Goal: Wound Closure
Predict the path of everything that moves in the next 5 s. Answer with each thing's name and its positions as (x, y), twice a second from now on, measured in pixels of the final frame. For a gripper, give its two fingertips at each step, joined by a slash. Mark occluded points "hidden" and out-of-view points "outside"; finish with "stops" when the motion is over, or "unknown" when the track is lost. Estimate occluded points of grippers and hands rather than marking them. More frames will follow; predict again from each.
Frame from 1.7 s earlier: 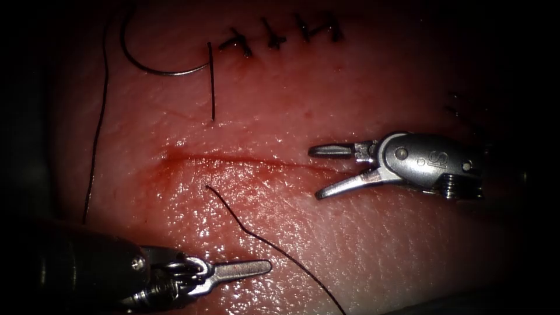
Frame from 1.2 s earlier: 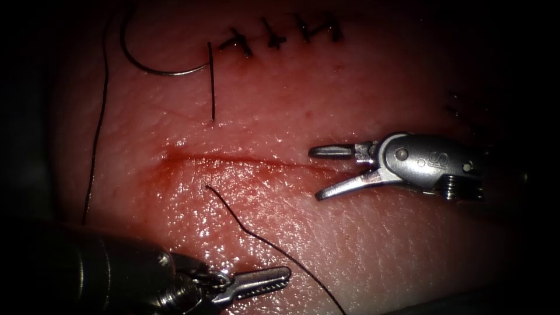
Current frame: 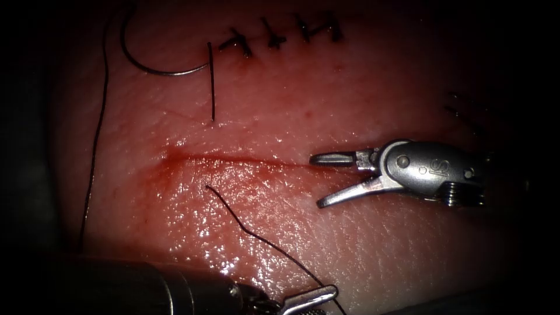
black suture thread: (261, 239) (261, 239) (249, 239) (218, 235) (191, 228) (191, 225) (189, 224) (186, 224) (185, 223) (202, 223) (216, 223)
left gripper: (336, 290)/(327, 314) (361, 297)/(352, 314) (353, 301)/(349, 310) (311, 291)/(309, 298) (272, 275)/(270, 284) (270, 269)/(268, 278) (269, 269)/(267, 277) (265, 269)/(263, 277) (265, 268)/(263, 277) (259, 271)/(256, 280) (253, 266)/(250, 276)
right gripper: (311, 159)/(318, 204) (311, 160)/(318, 205) (309, 162)/(316, 207) (285, 157)/(293, 208) (241, 153)/(251, 209) (192, 160)/(208, 216) (152, 178)/(173, 230) (143, 181)/(165, 232) (136, 176)/(158, 228) (157, 183)/(166, 206) (186, 186)/(189, 197)

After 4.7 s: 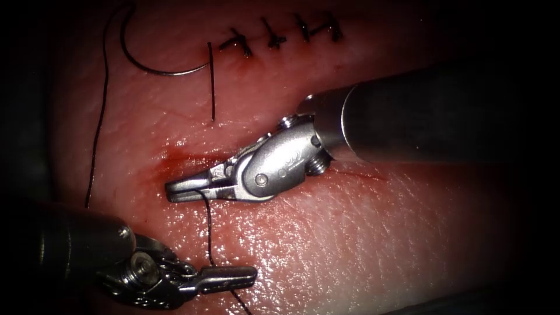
black suture thread: (209, 222) (220, 224) (250, 219) (258, 199) (263, 178) (262, 174) (260, 172) (240, 174) (191, 180) (144, 183) (123, 184)
left gripper: (256, 272)/(254, 282) (250, 262)/(248, 272) (252, 230)/(246, 274) (269, 232)/(261, 279) (296, 235)/(290, 277) (332, 253)/(324, 287) (360, 269)/(352, 297) (340, 273)/(336, 296) (263, 278)/(263, 289) (143, 268)/(147, 277) (99, 228)/(103, 239)
right gripper: (165, 186)/(169, 197) (200, 186)/(203, 197) (214, 173)/(215, 183) (214, 134)/(215, 144) (215, 101)/(215, 110) (212, 98)/(213, 106) (209, 98)/(210, 106) (210, 102)/(211, 111) (214, 113)/(215, 123) (215, 136)/(216, 144) (213, 171)/(213, 180)

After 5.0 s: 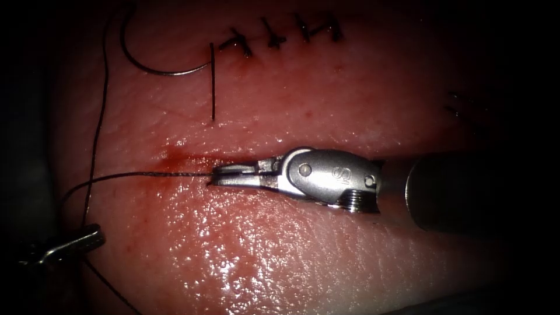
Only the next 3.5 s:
black suture thread: (123, 184) (127, 179) (127, 179) (128, 175) (135, 169) (144, 163) (148, 157) (154, 149)
left gripper: (99, 228)/(103, 239) (108, 196)/(112, 206) (101, 193)/(105, 203) (97, 199)/(100, 209) (106, 220)/(109, 231) (131, 229)/(134, 240) (137, 210)/(139, 221) (138, 181)/(138, 192)
right gripper: (213, 171)/(213, 180) (210, 189)/(210, 200) (208, 183)/(209, 203) (228, 155)/(228, 213) (279, 125)/(278, 167) (256, 99)/(256, 108) (217, 101)/(217, 110) (180, 115)/(181, 125)

